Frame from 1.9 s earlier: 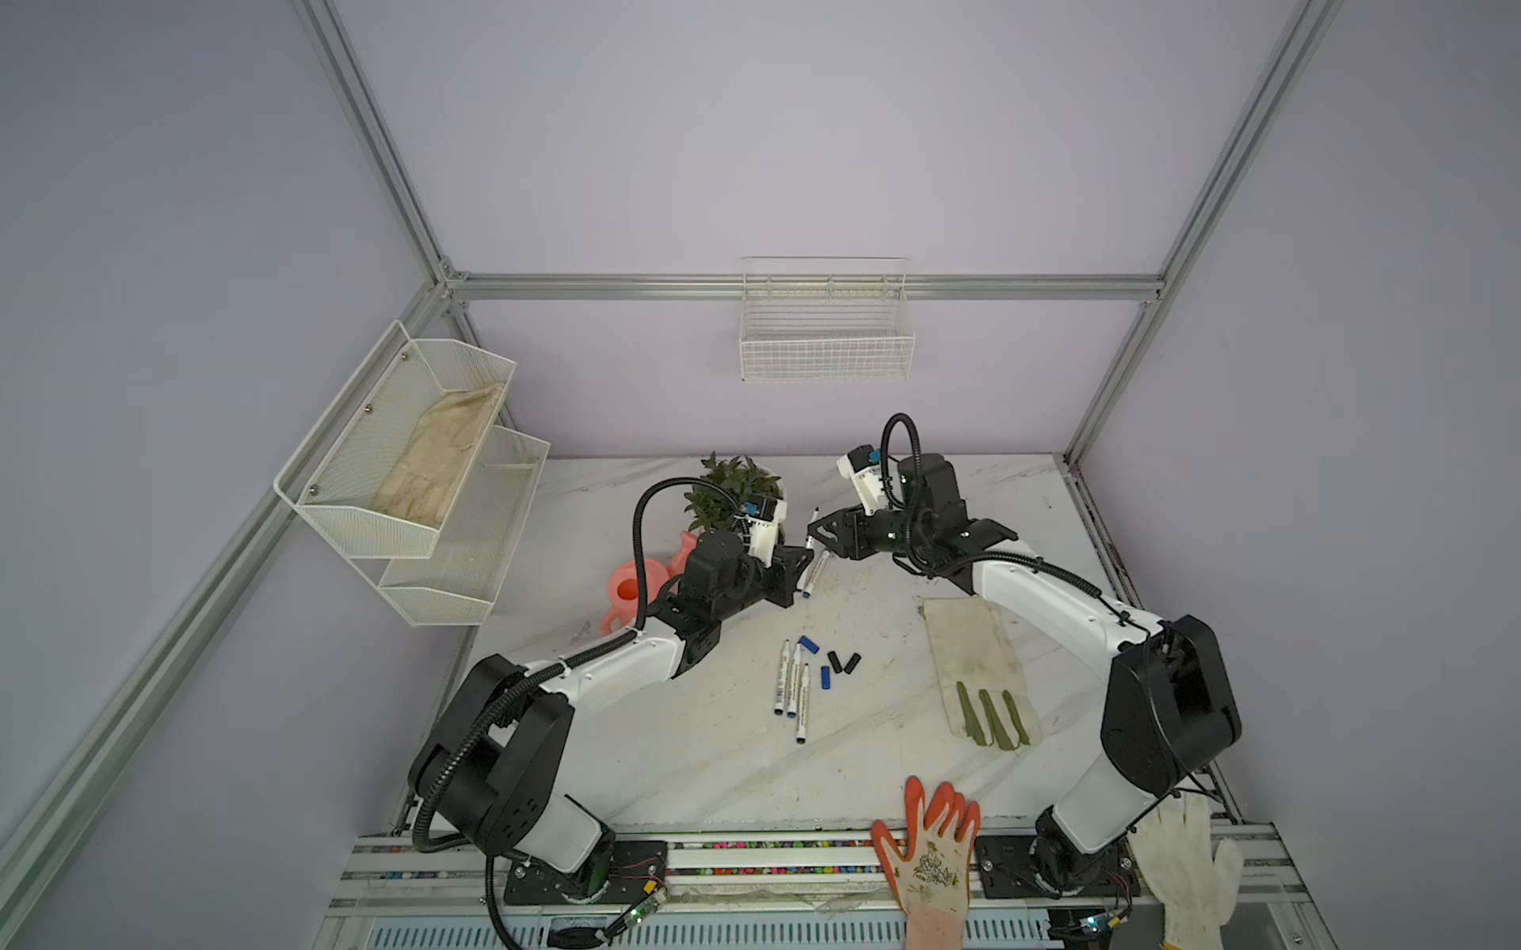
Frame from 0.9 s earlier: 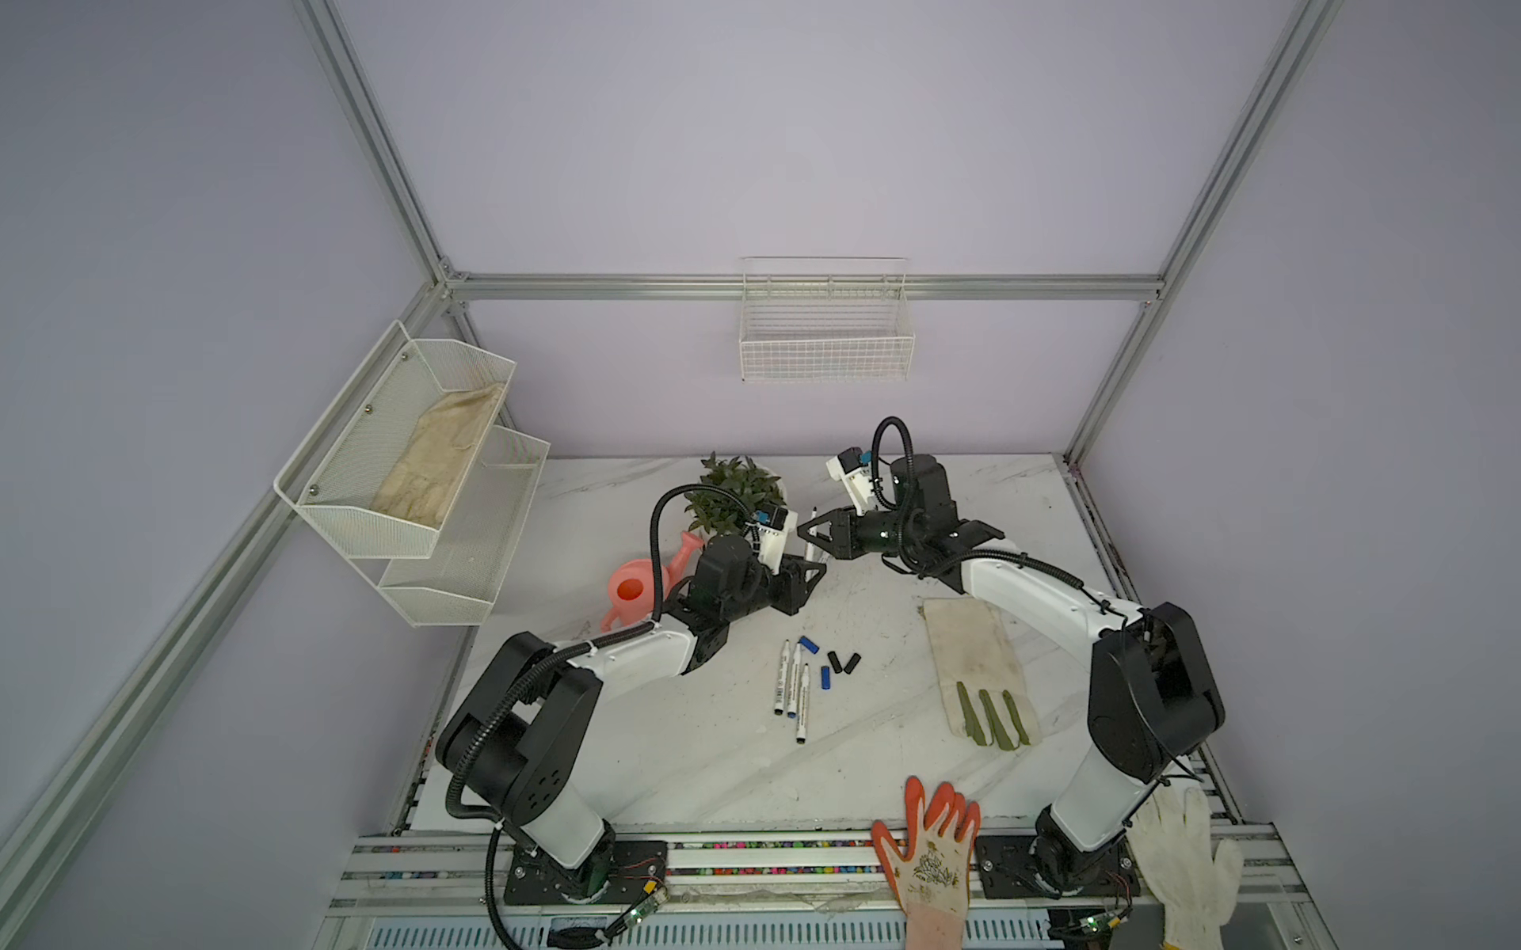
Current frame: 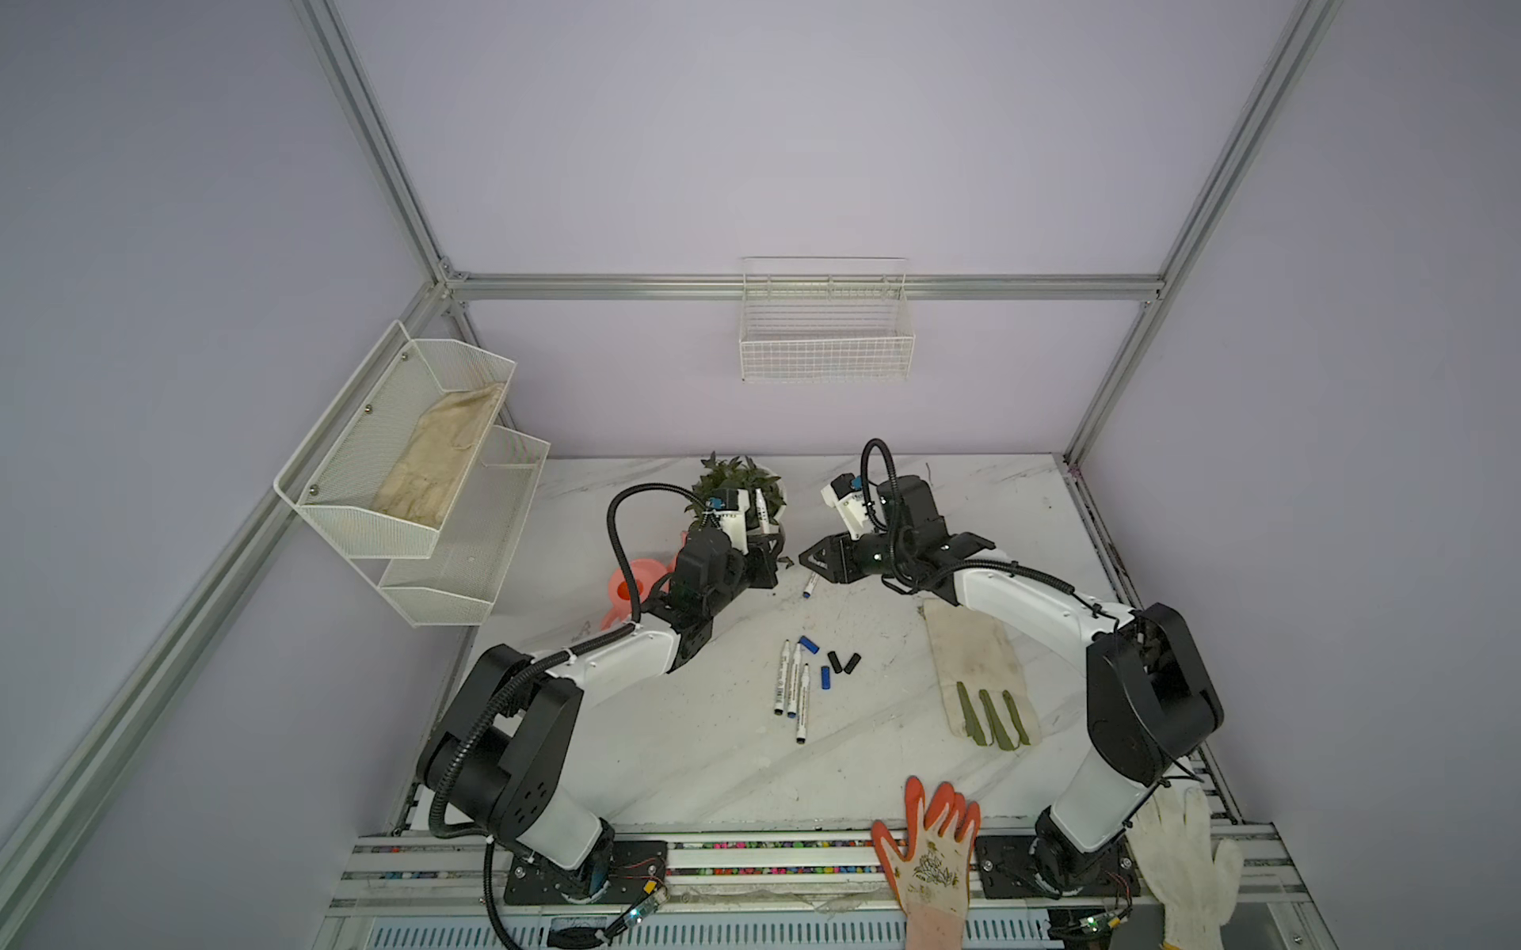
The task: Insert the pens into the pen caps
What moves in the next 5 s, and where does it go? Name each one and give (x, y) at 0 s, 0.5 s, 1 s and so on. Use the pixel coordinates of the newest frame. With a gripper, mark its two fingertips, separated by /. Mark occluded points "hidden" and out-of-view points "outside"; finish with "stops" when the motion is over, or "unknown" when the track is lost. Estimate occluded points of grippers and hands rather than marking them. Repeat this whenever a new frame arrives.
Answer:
white marker pen: (765, 532) (751, 538) (744, 543) (761, 552) (793, 566) (808, 574) stops
blue pen cap: (808, 644) (808, 644) hidden hidden (867, 501) (852, 507) (833, 523) (825, 530) stops
robot's left gripper: (777, 539)/(782, 539) (751, 547)/(756, 547) (749, 550)/(754, 550) (753, 553)/(758, 553) (788, 572)/(794, 574) (816, 586)/(821, 589) (820, 589)/(825, 592) (821, 587)/(826, 590) stops
robot's right gripper: (799, 559)/(812, 555) (799, 633)/(814, 624) (802, 646)/(816, 637) (803, 640)/(809, 635) (829, 575)/(835, 573) (828, 504)/(831, 504) (821, 515)/(824, 515) (820, 514)/(823, 513) (821, 514)/(824, 513) (821, 516)/(823, 515) (823, 528)/(826, 527)

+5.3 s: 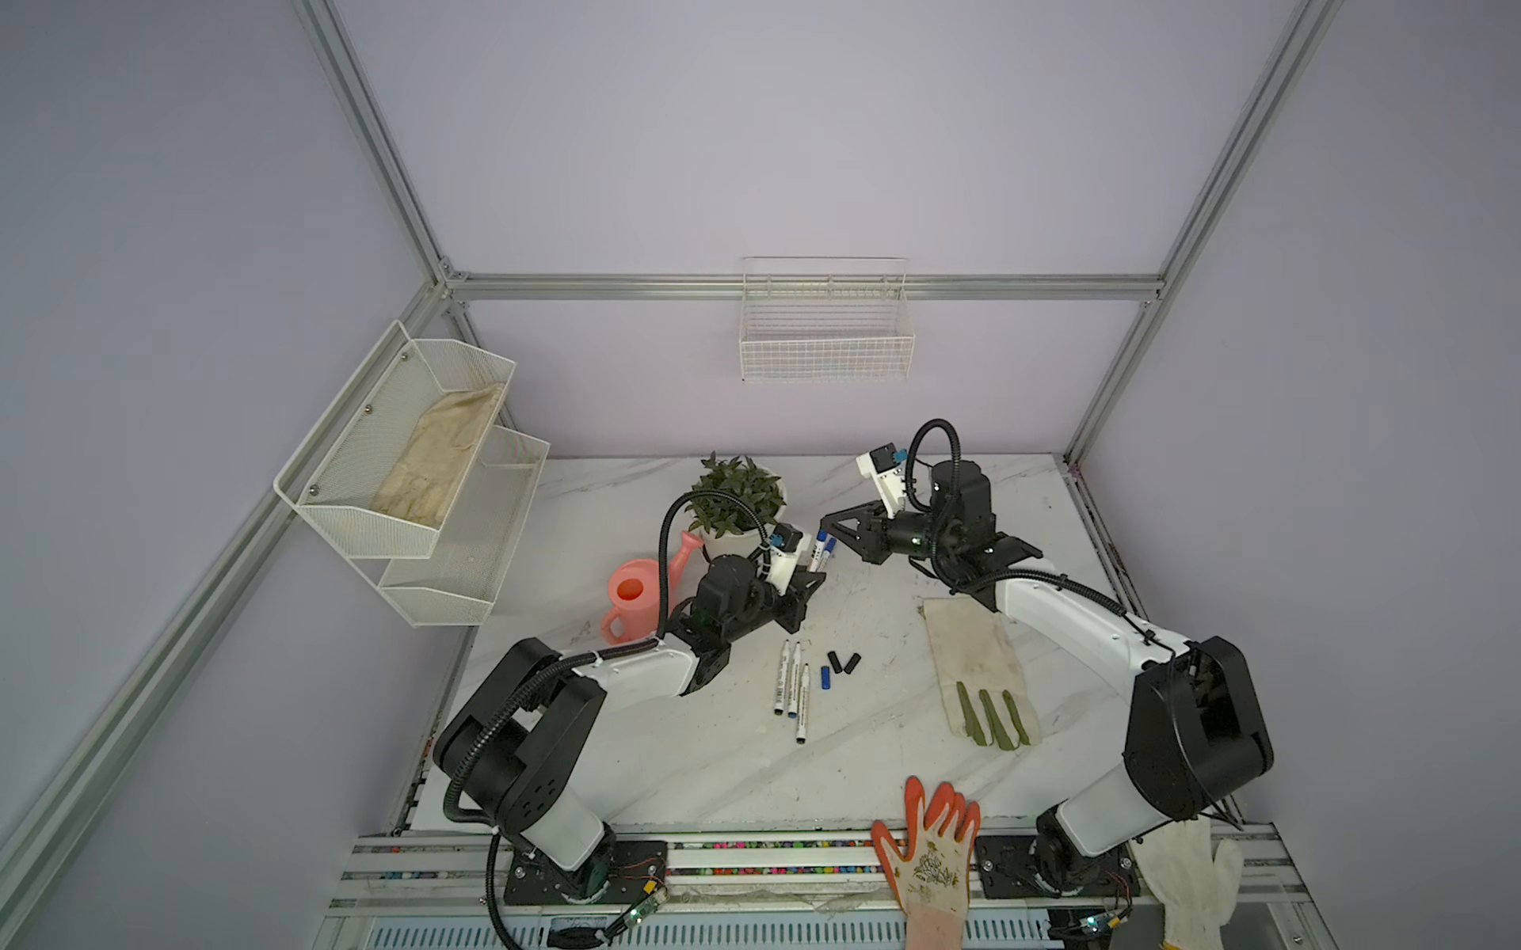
blue pen cap: (822, 537) (815, 520) (816, 525) (819, 530) (826, 530) (838, 535) (843, 537) (848, 524) (847, 512) stops
robot's left gripper: (816, 568)/(820, 571) (825, 558)/(829, 560) (814, 559)/(818, 563) (807, 562)/(812, 566) (812, 566)/(817, 570) (840, 579)/(845, 583) (840, 579)/(845, 584) (842, 575)/(847, 579) (845, 553)/(848, 556) (836, 540)/(840, 544) (840, 536)/(845, 540)
robot's right gripper: (821, 529)/(824, 527) (812, 513)/(816, 510) (816, 519)/(819, 517) (817, 525)/(820, 523) (817, 520)/(821, 518) (810, 522)/(819, 517) (811, 522)/(815, 520) (814, 520)/(818, 519) (812, 501)/(816, 498) stops

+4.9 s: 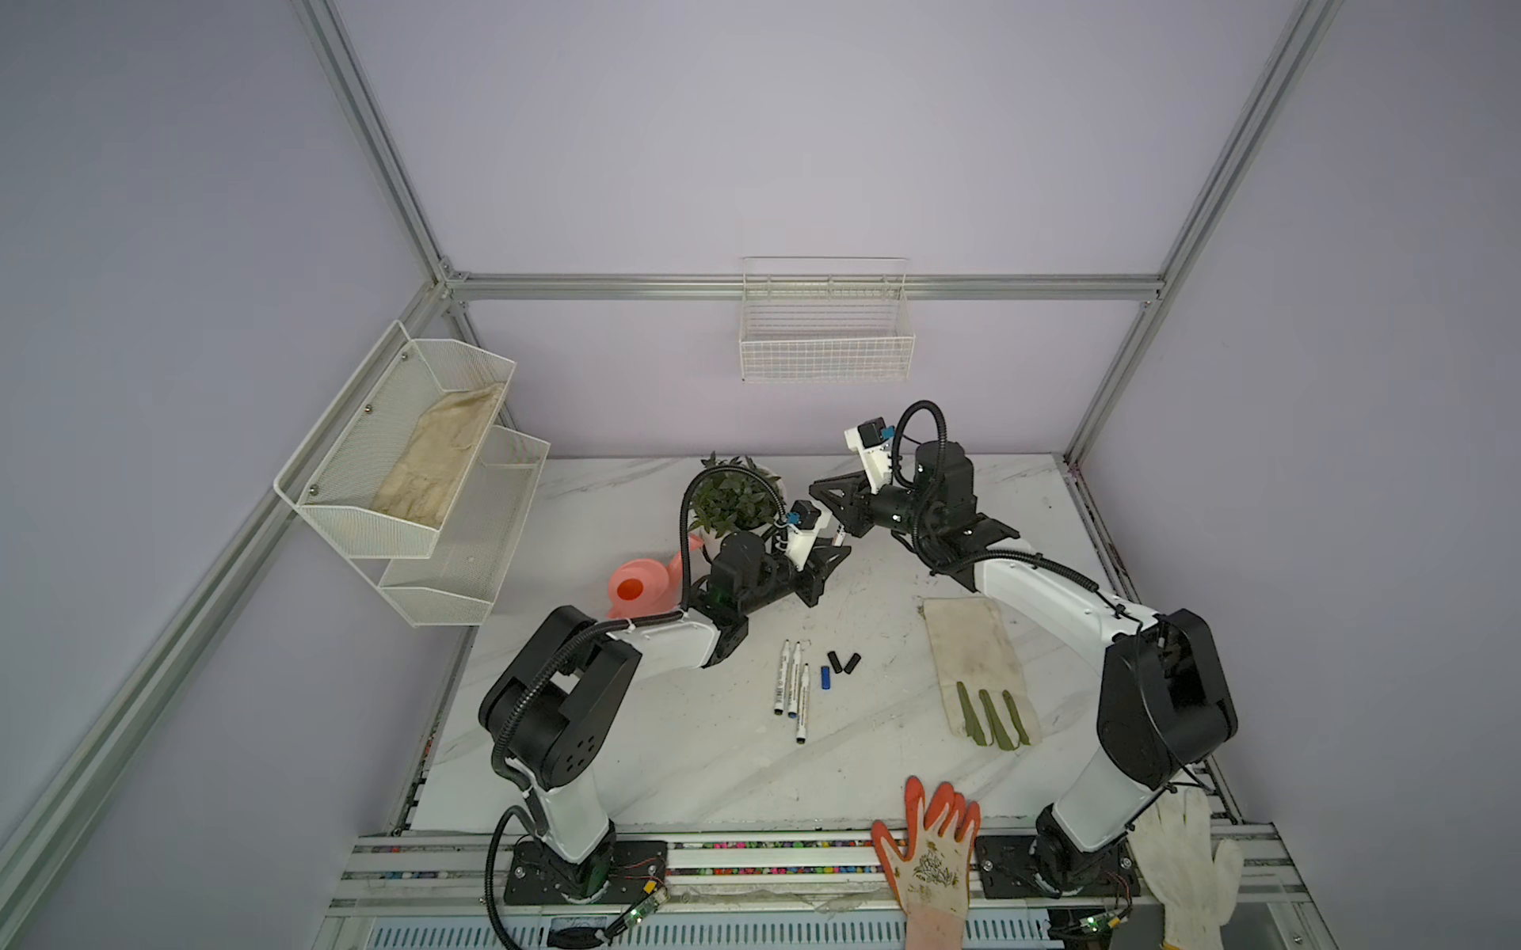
white marker pen: (829, 546) (829, 556) (827, 570) (820, 581) (785, 587) (748, 590) (739, 589) (741, 587) (752, 593) (775, 599) (796, 589)
blue pen cap: (844, 503) (845, 515) (846, 532) hidden hidden (789, 622) hidden hidden hidden (829, 528) (803, 537)
robot's left gripper: (841, 537)/(845, 540) (844, 540)/(848, 544) (841, 574)/(845, 577) (830, 579)/(835, 582) (802, 587)/(807, 589) (750, 595)/(755, 595) (742, 587)/(747, 588) (744, 587)/(749, 588) (753, 592)/(759, 594) (784, 602)/(789, 605) (799, 602)/(804, 604)
robot's right gripper: (808, 501)/(813, 499) (819, 499)/(822, 497) (821, 531)/(829, 530) (856, 492)/(874, 495) (851, 519)/(872, 523) (788, 616)/(814, 608) (769, 622)/(788, 610) (781, 625)/(796, 615) (788, 624)/(793, 620) (824, 512)/(829, 511) (800, 540)/(803, 539)

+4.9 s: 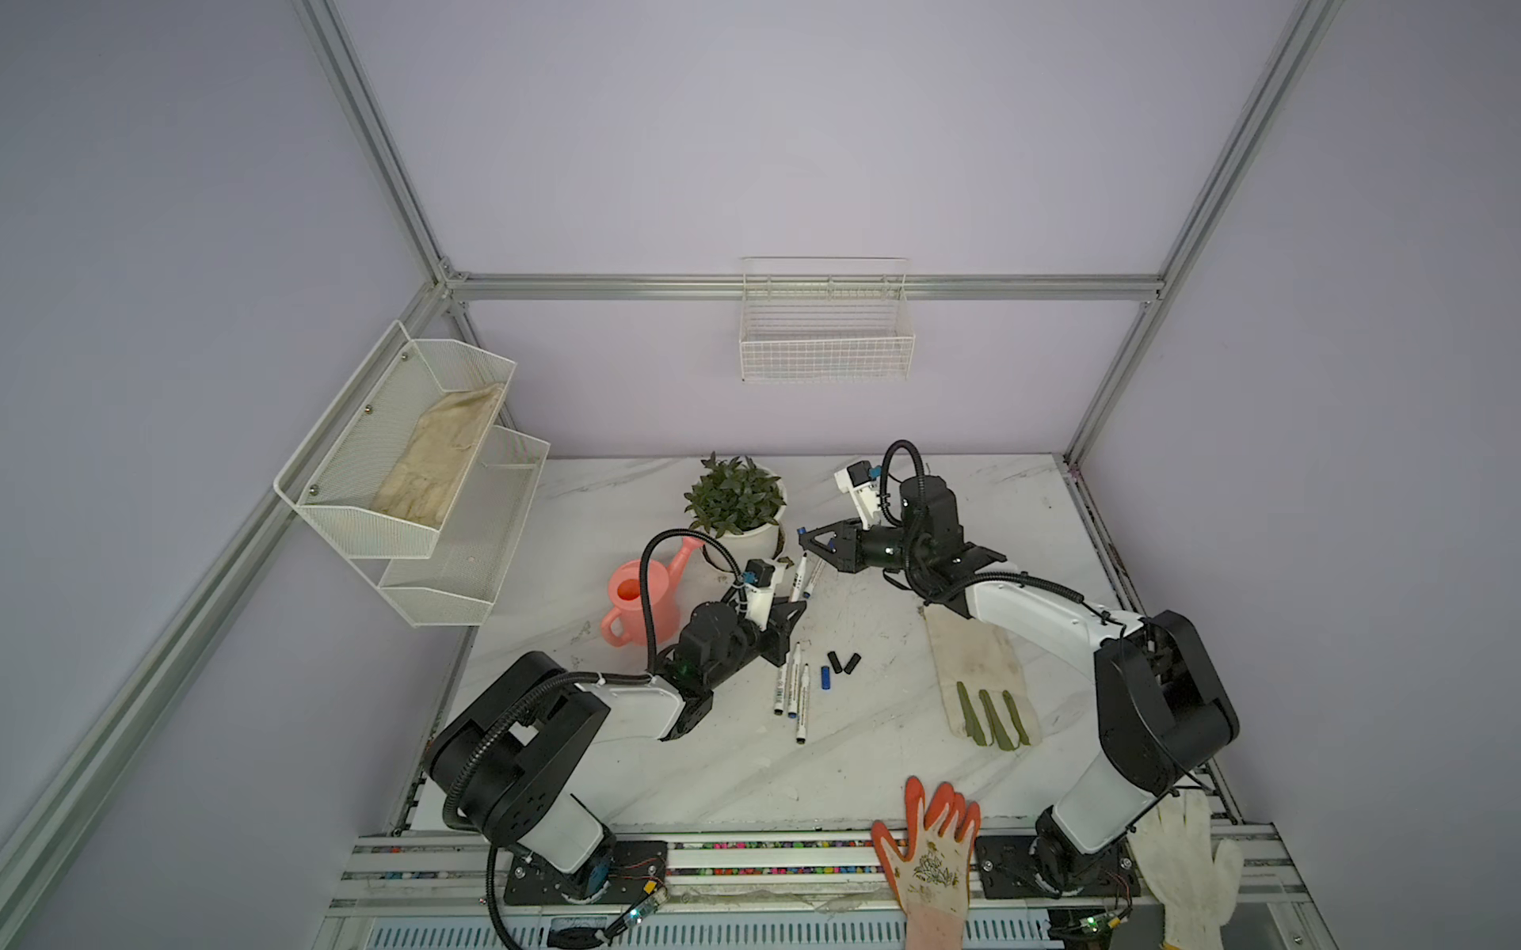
white marker pen: (796, 589) (796, 589) (796, 589) (797, 585) (800, 577) (814, 546) (816, 525) (815, 507) (824, 532) stops
blue pen cap: (803, 537) (801, 539) (801, 539) (801, 538) (803, 531) (813, 505) (815, 487) (815, 471) (828, 499) stops
robot's left gripper: (799, 601)/(804, 604) (799, 602)/(804, 605) (799, 602)/(804, 605) (799, 601)/(804, 604) (805, 588)/(810, 590) (821, 554)/(825, 556) (833, 533)/(837, 536) (824, 508)/(829, 512) (832, 535)/(836, 539) (832, 541)/(837, 545) (832, 548)/(837, 552)
robot's right gripper: (801, 539)/(804, 538) (800, 541)/(803, 540) (800, 540)/(803, 539) (800, 540)/(803, 539) (800, 540)/(803, 539) (809, 511)/(812, 509) (816, 498)/(820, 495) (813, 516)/(827, 504) (815, 469)/(830, 456) (804, 478)/(815, 470) (808, 494)/(813, 490)

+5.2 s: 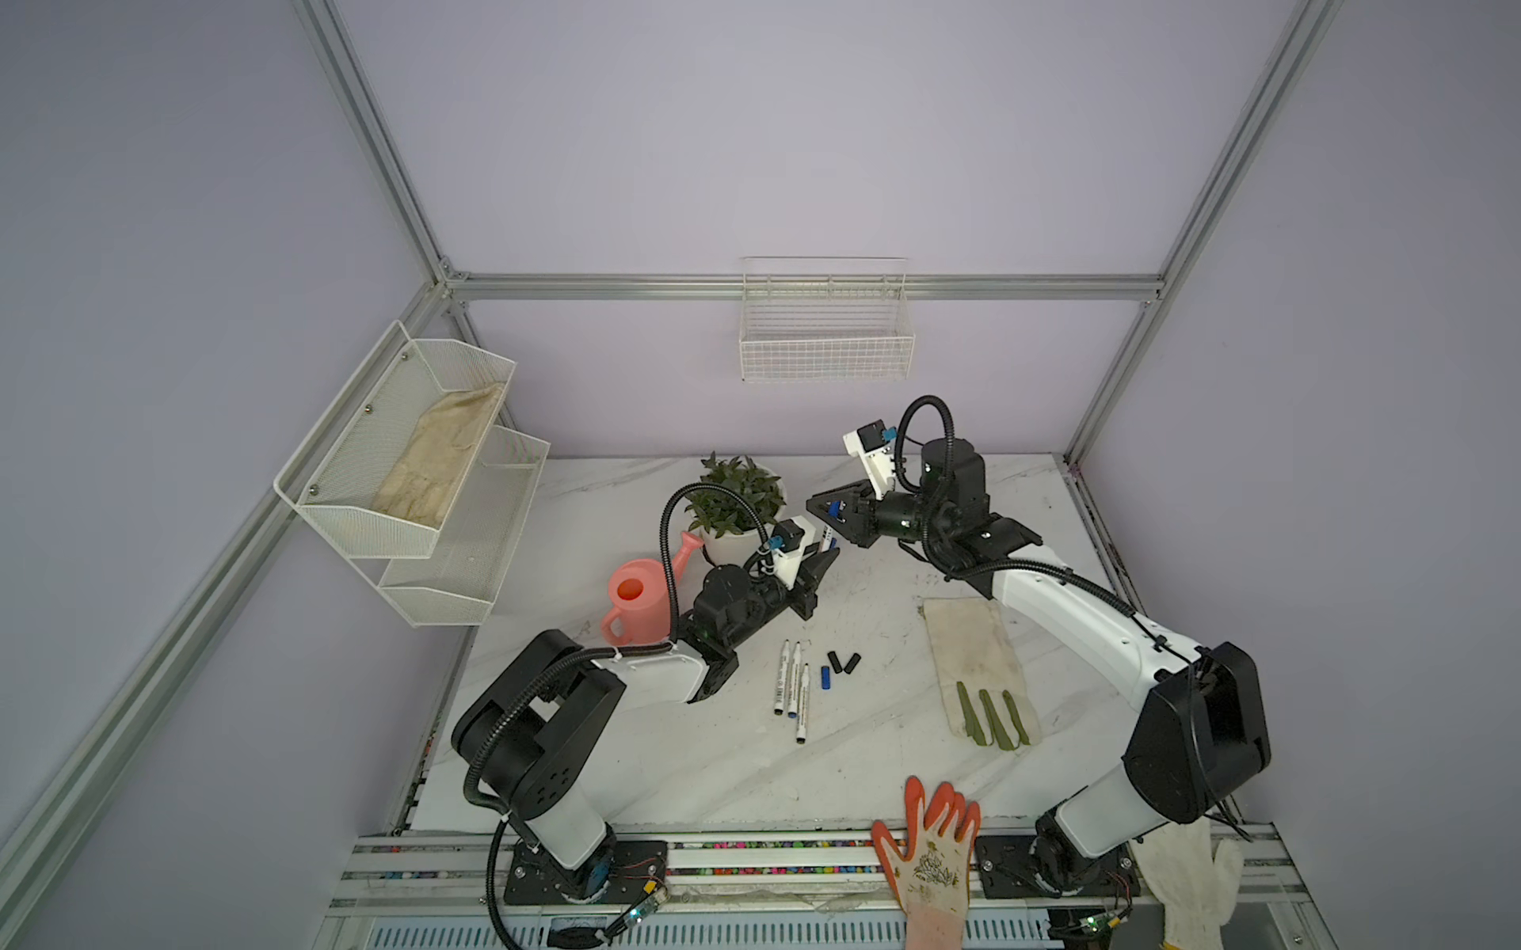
blue pen cap: (834, 511) (833, 510) (833, 512) (835, 517) (837, 514) (839, 511) (843, 503) (854, 497) (867, 500) (864, 523) (859, 537)
robot's left gripper: (832, 545)/(837, 549) (832, 545)/(837, 549) (830, 547)/(835, 551) (833, 545)/(837, 548) (823, 545)/(827, 548) (823, 542)/(828, 546) (841, 531)/(845, 534) (845, 534)/(850, 536) (849, 523)/(853, 526) (841, 563)/(845, 566) (838, 576)/(843, 578)
robot's right gripper: (806, 506)/(811, 502) (805, 499)/(812, 494) (807, 497)/(811, 495) (811, 499)/(815, 496) (808, 507)/(813, 504) (815, 516)/(819, 514) (821, 509)/(827, 507) (827, 503)/(832, 502) (851, 492)/(855, 492) (846, 526)/(851, 527) (840, 532)/(843, 534)

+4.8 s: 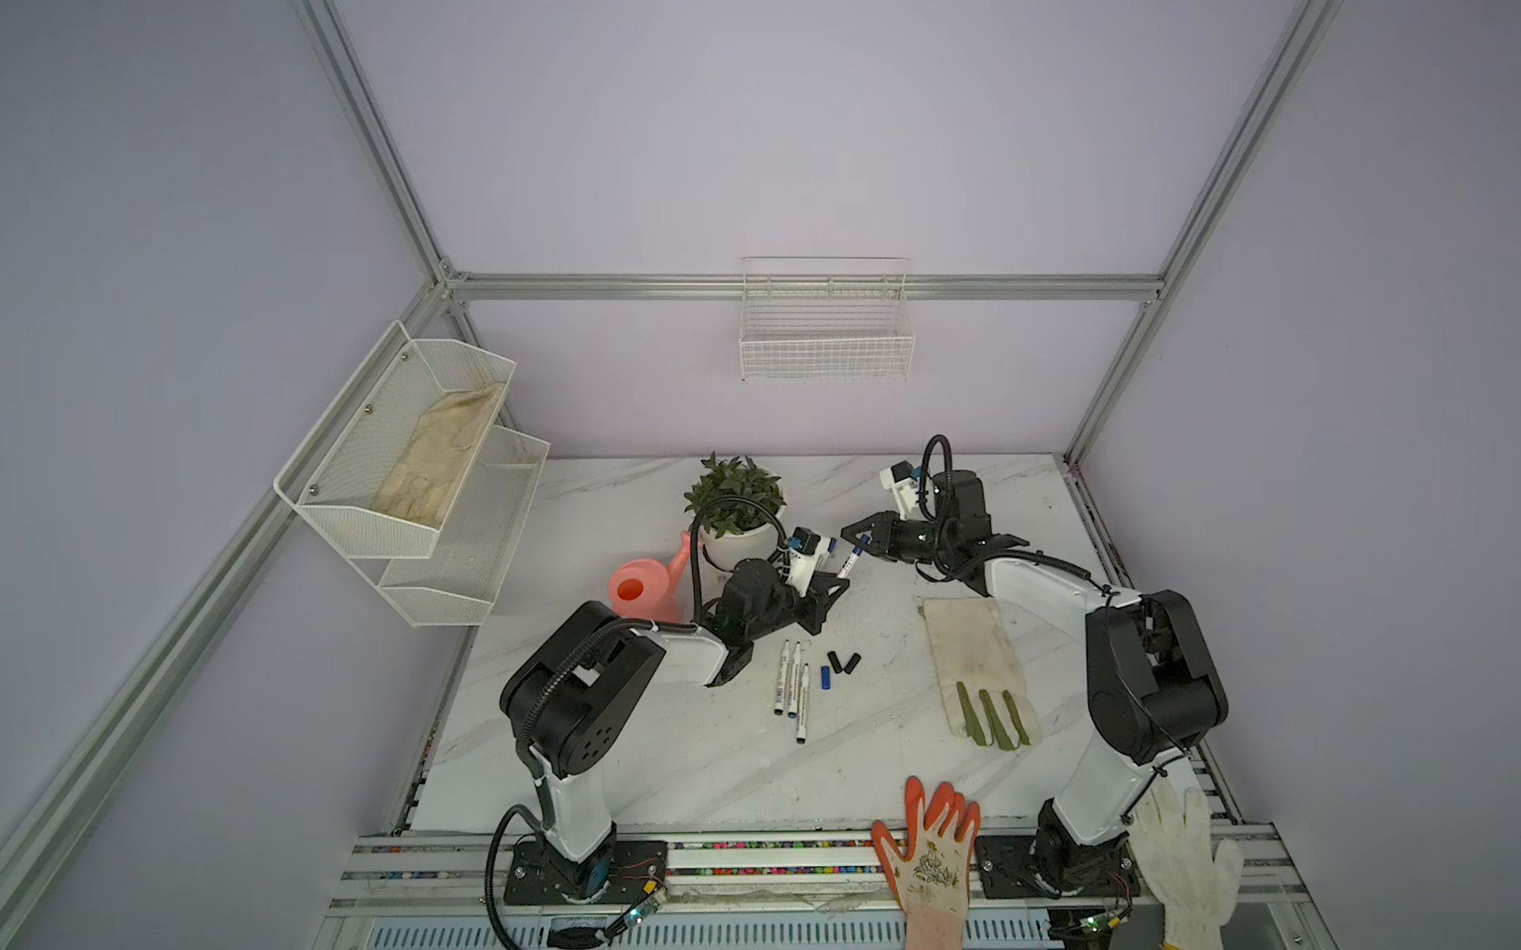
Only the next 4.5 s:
blue pen cap: (863, 541) (851, 527) (846, 541) (839, 571) (837, 562) stops
white marker pen: (782, 677) (782, 677) (782, 677) (782, 677) (782, 677) (782, 677) (782, 677) (782, 677) hidden (782, 617)
robot's left gripper: (841, 576)/(845, 579) (838, 565)/(842, 568) (835, 577)/(839, 579) (825, 604)/(830, 606) (821, 583)/(832, 587) (817, 579)/(836, 584) (781, 622)/(804, 634) (768, 654)/(792, 669) (752, 684)/(765, 692) (767, 666)/(771, 668)
robot's right gripper: (843, 535)/(847, 536) (835, 522)/(848, 528) (861, 489)/(874, 495) (877, 490)/(892, 498) (879, 494)/(894, 501) (883, 499)/(899, 505) (886, 505)/(903, 511) stops

